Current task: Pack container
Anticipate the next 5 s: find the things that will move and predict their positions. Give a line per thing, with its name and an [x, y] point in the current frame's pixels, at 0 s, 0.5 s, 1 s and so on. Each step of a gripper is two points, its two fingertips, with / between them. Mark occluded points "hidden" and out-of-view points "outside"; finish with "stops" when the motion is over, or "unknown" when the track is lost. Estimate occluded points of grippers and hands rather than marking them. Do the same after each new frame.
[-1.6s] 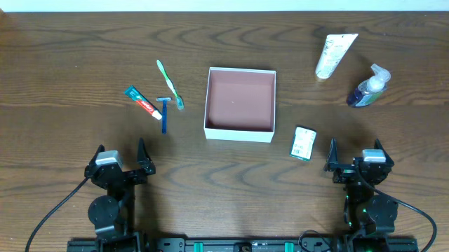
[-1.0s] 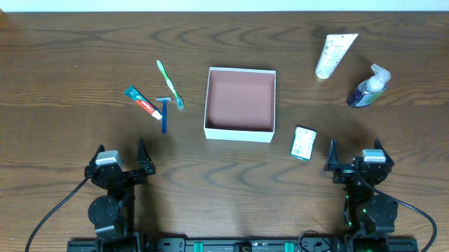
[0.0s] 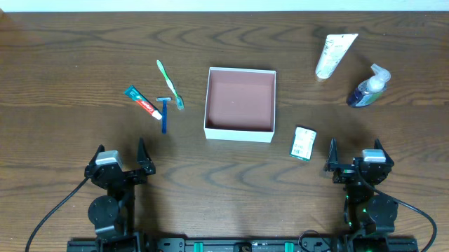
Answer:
robot's right gripper: [335, 139]/[375, 140] [337, 133]/[378, 132] [351, 66]/[401, 60] [347, 23]/[394, 12] [354, 26]/[392, 17] [336, 33]/[368, 22] [331, 37]/[360, 26] [330, 45]/[353, 35] [335, 42]/[346, 38] [331, 41]/[336, 39] [333, 40]/[333, 40]

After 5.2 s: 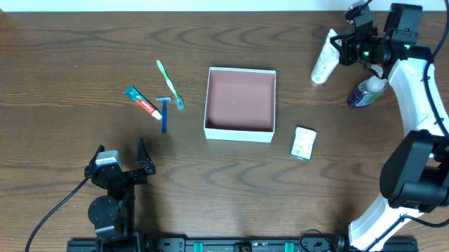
white lotion tube: [327, 58] [304, 51] [280, 54] [262, 69] [258, 74] [260, 74] [262, 74] [263, 75] [265, 75] stops
robot's right gripper: [331, 40]/[331, 40] [304, 20]/[304, 20] [275, 39]/[275, 39] [254, 54]/[254, 54] [249, 59]/[249, 59] [255, 58]/[255, 58] [255, 58]/[255, 58] [255, 60]/[255, 60] [250, 69]/[258, 48] [252, 40]/[267, 12] [349, 32]/[384, 35]

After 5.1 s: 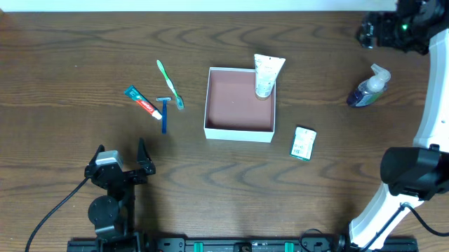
blue soap pump bottle: [368, 89] [368, 89] [368, 89] [368, 91] [366, 94] [347, 77] [316, 55] [278, 72] [259, 82] [254, 85] [252, 88]
robot's right gripper: [361, 37]/[399, 40] [382, 58]/[421, 61] [362, 78]/[390, 78] [365, 77]/[378, 77] [368, 74]/[374, 74] [350, 60]/[356, 58] [317, 32]/[324, 28] [279, 50]/[286, 47] [247, 63]/[252, 60] [243, 64]/[248, 60] [239, 72]/[244, 68]

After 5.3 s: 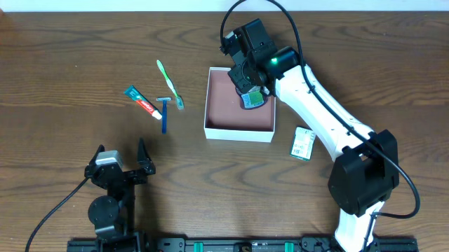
robot's right gripper: [239, 73]/[244, 69] [236, 76]/[249, 66] [235, 75]/[248, 64] [229, 69]/[240, 58] [213, 75]/[215, 72] [221, 86]/[221, 86] [218, 89]/[218, 89] [217, 90]/[217, 90] [219, 95]/[219, 95] [232, 99]/[232, 99] [240, 102]/[240, 102]

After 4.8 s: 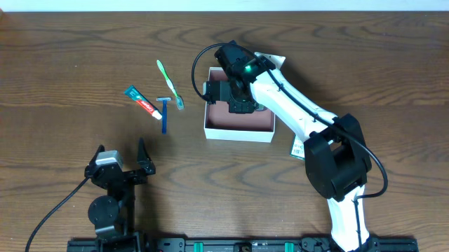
small green and white soap box: [303, 143] [303, 143] [303, 143] [303, 143] [303, 143] [303, 143] [303, 143] [303, 143] [304, 139] [303, 119] [285, 106]
robot's right gripper: [237, 102]/[237, 102] [238, 99]/[238, 99] [197, 78]/[198, 72] [241, 51]/[269, 25] [323, 71]/[366, 74] [299, 113]/[332, 123] [292, 137]/[324, 148] [294, 142]/[316, 150] [296, 138]/[311, 143] [306, 106]/[322, 110] [268, 102]/[284, 102]

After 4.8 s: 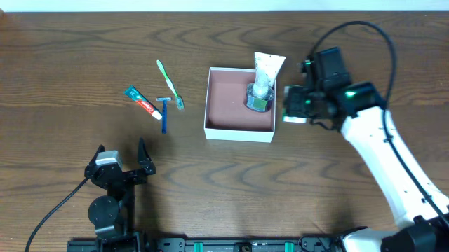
small green and white soap box: [295, 105] [269, 107] [268, 108] [265, 108] [252, 100] [248, 101] [249, 107] [251, 113] [247, 117] [242, 121] [242, 121]
robot's right gripper: [286, 102]/[303, 104] [260, 106]/[275, 106] [257, 107]/[272, 107] [255, 106]/[271, 106] [242, 110]/[254, 99] [243, 119]/[252, 106] [252, 124]/[258, 109] [257, 123]/[262, 109] [252, 125]/[262, 99] [223, 119]/[231, 92] [276, 52]/[314, 39]

